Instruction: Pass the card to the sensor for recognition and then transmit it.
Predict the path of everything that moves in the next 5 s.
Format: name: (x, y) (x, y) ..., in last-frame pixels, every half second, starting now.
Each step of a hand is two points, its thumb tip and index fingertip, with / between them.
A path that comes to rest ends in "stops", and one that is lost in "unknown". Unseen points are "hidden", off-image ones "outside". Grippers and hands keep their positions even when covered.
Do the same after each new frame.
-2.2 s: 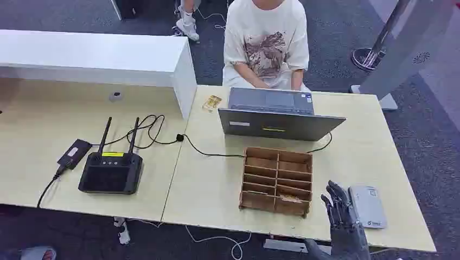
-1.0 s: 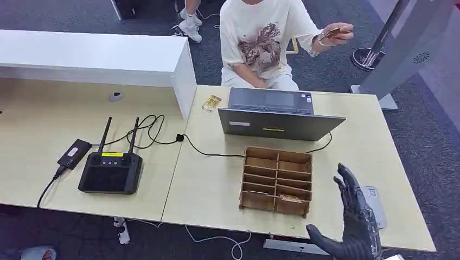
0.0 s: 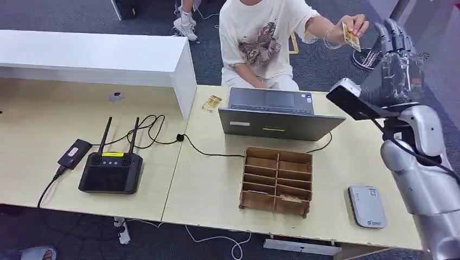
yellow and dark printed card: (351, 37) (358, 65) (366, 63) (373, 61) (378, 60) hidden hidden hidden (442, 175) (425, 188) (411, 195)
robot hand: (346, 85)/(378, 25) (349, 73)/(381, 27) (364, 71)/(385, 40) (379, 69)/(388, 53) (387, 68)/(390, 60) outside outside outside (454, 185)/(457, 176) (444, 189)/(447, 180) (428, 196)/(431, 187)
human hand on the right: (346, 29)/(357, 28) (350, 56)/(360, 58) (354, 59)/(366, 57) (359, 62)/(372, 55) (350, 67)/(362, 60) (320, 76)/(329, 74) (290, 85)/(296, 88) (278, 89)/(282, 94) stops

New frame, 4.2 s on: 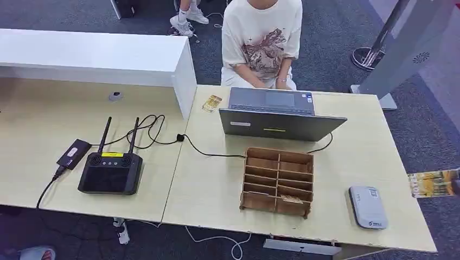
yellow and dark printed card: (433, 184) (419, 191) (405, 198) (392, 204) (385, 208) (383, 208) (381, 208) (369, 196) (360, 185) (371, 153) (374, 116)
robot hand: (454, 185)/(457, 176) (438, 192)/(441, 183) (421, 199)/(425, 190) (407, 206)/(410, 197) (400, 209)/(403, 201) (397, 208)/(399, 201) (394, 208)/(396, 202) (381, 195)/(383, 190) (372, 185)/(374, 179) (384, 154)/(387, 146) (389, 118)/(392, 109)
human hand on the right: (278, 89)/(282, 94) (278, 89)/(282, 94) (278, 89)/(282, 94) (278, 89)/(282, 94) (278, 89)/(282, 94) (278, 89)/(282, 94) (278, 89)/(282, 94) (277, 89)/(281, 94) (277, 89)/(281, 94) (277, 89)/(281, 94) (288, 76)/(287, 83)

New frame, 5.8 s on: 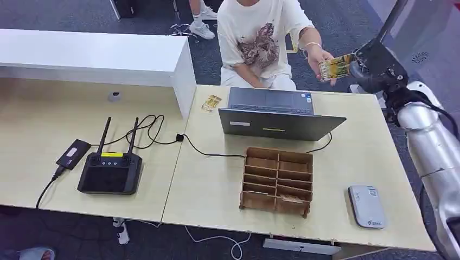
yellow and dark printed card: (338, 67) (324, 65) (323, 66) (326, 60) (300, 59) hidden hidden hidden hidden hidden hidden
robot hand: (353, 68)/(356, 58) (332, 71)/(332, 62) (326, 80)/(332, 48) (326, 81)/(359, 32) (346, 102)/(392, 52) (361, 151)/(395, 94) (354, 195)/(378, 129) (338, 223)/(363, 155) (316, 216)/(352, 166) (311, 214)/(336, 171) (303, 216)/(316, 173)
human hand on the right: (333, 60)/(333, 83) (326, 64)/(328, 80) (322, 64)/(324, 75) (322, 57)/(329, 65) (301, 56)/(302, 63) (285, 76)/(284, 82) (284, 88)/(285, 93) stops

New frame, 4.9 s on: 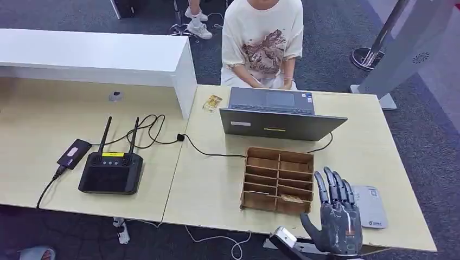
robot hand: (303, 216)/(317, 173) (301, 218)/(312, 175) (299, 218)/(309, 176) (297, 218)/(306, 176) (297, 218)/(304, 177) (296, 219)/(302, 177) (295, 218)/(301, 177) (295, 217)/(300, 177) stops

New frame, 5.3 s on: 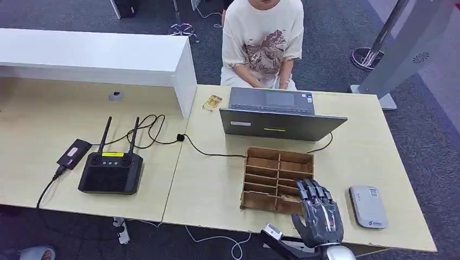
yellow printed card: (292, 199) (292, 199) (292, 199) (291, 199) (290, 200) (289, 196) (288, 194) (285, 193) (279, 193) (282, 183) (285, 147)
robot hand: (295, 216)/(299, 182) (295, 215)/(299, 186) (295, 214)/(299, 189) (296, 211)/(298, 196) (296, 206)/(296, 197) (293, 202)/(293, 195) (292, 202)/(292, 194) (293, 202)/(292, 194) (292, 204)/(290, 197) (297, 198)/(295, 190) (300, 160)/(298, 153)

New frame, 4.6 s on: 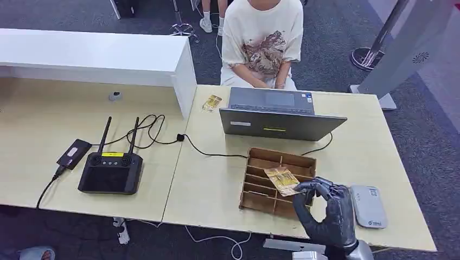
yellow printed card: (283, 181) (286, 138) (285, 93) (295, 65) hidden hidden hidden hidden hidden hidden (321, 51)
robot hand: (298, 196)/(296, 188) (300, 152)/(298, 144) (298, 102)/(295, 95) (302, 71)/(302, 63) (302, 72)/(303, 64) (309, 77)/(310, 70) (310, 77)/(312, 69) (309, 80)/(316, 53) (309, 82)/(324, 44) (316, 80)/(345, 36) (326, 77)/(369, 28)
human hand on the right: (276, 89)/(277, 95) (276, 89)/(277, 95) (276, 89)/(277, 95) (276, 89)/(277, 95) (280, 86)/(282, 92) (298, 73)/(303, 80) (305, 71)/(313, 74) (306, 68)/(315, 72) (307, 65)/(315, 68) (311, 59)/(321, 63) (316, 54)/(328, 57)

